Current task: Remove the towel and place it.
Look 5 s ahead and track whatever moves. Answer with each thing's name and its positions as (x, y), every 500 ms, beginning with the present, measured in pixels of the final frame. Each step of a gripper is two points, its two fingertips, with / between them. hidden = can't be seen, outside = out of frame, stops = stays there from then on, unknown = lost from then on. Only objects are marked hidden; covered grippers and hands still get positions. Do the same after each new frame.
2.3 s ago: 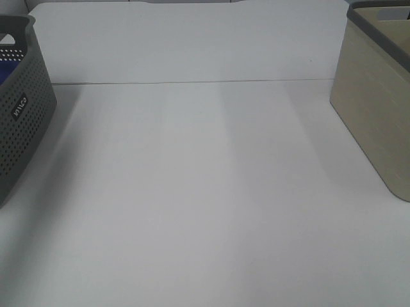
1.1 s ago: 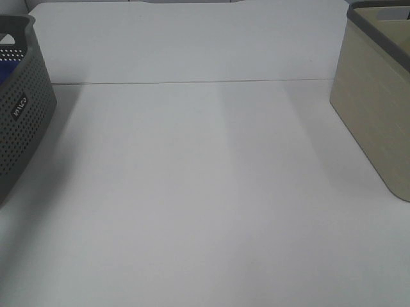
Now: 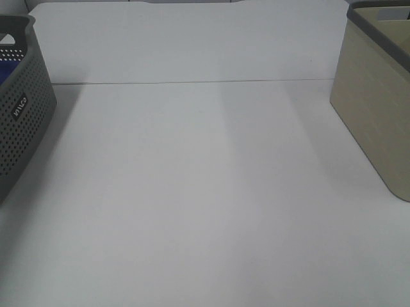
blue towel: (6, 70) (6, 70) (6, 70) (6, 70) (6, 70) (6, 70) (8, 54) (46, 45) (95, 49) (110, 47) (115, 45)

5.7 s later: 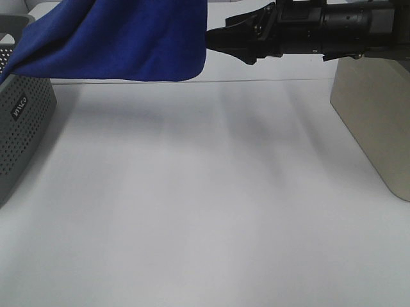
blue towel: (122, 44) (131, 44) (139, 45) (144, 48) (145, 48) (156, 49) (205, 56) (260, 70) (232, 60) (228, 65) (213, 58)
right gripper: (205, 40)/(225, 22) (182, 48)/(205, 32) (184, 62)/(203, 49) (197, 79)/(208, 70) (207, 84)/(210, 82) (232, 71)/(235, 68) (273, 56)/(275, 53) outside outside outside outside

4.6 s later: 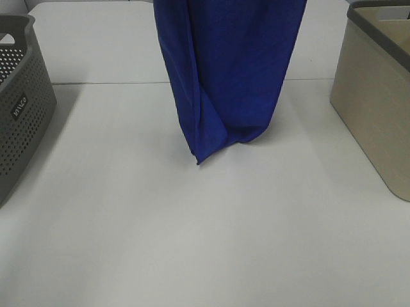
blue towel: (227, 66) (209, 56) (190, 46) (209, 51) (210, 51) (209, 46) (216, 50) (226, 56) (230, 58) (214, 58) (208, 71)

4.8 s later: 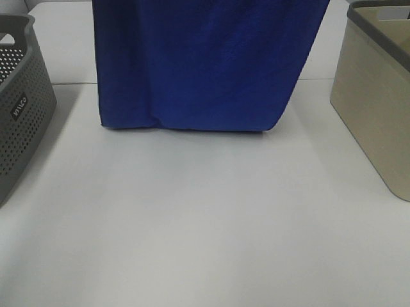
blue towel: (202, 63) (218, 82) (221, 99) (217, 140) (211, 198) (224, 223) (229, 222) stops
left gripper: outside outside (64, 27)/(73, 19) (62, 85)/(72, 76) (58, 183)/(70, 171) (50, 297)/(65, 284) outside outside outside outside outside
right gripper: outside outside (385, 50)/(391, 58) (385, 105)/(393, 113) (384, 196)/(395, 207) (391, 272)/(401, 284) outside outside outside outside outside

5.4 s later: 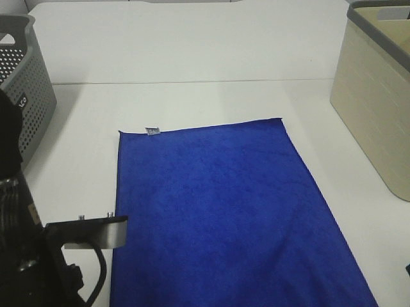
left gripper: outside outside (45, 135)/(84, 138) (63, 101)/(101, 100) (92, 116)/(125, 113) (100, 133)/(131, 127) (107, 141)/(136, 134) (110, 143)/(139, 137) (112, 144)/(139, 138) (120, 141)/(137, 137) (130, 139)/(134, 138)
right gripper: outside outside (372, 122)/(394, 124) (319, 69)/(349, 69) (286, 80)/(311, 79) (274, 110)/(296, 109) (272, 121)/(293, 120) (271, 128)/(291, 127) (272, 131)/(288, 129) (275, 131)/(283, 130) (277, 130)/(281, 130)

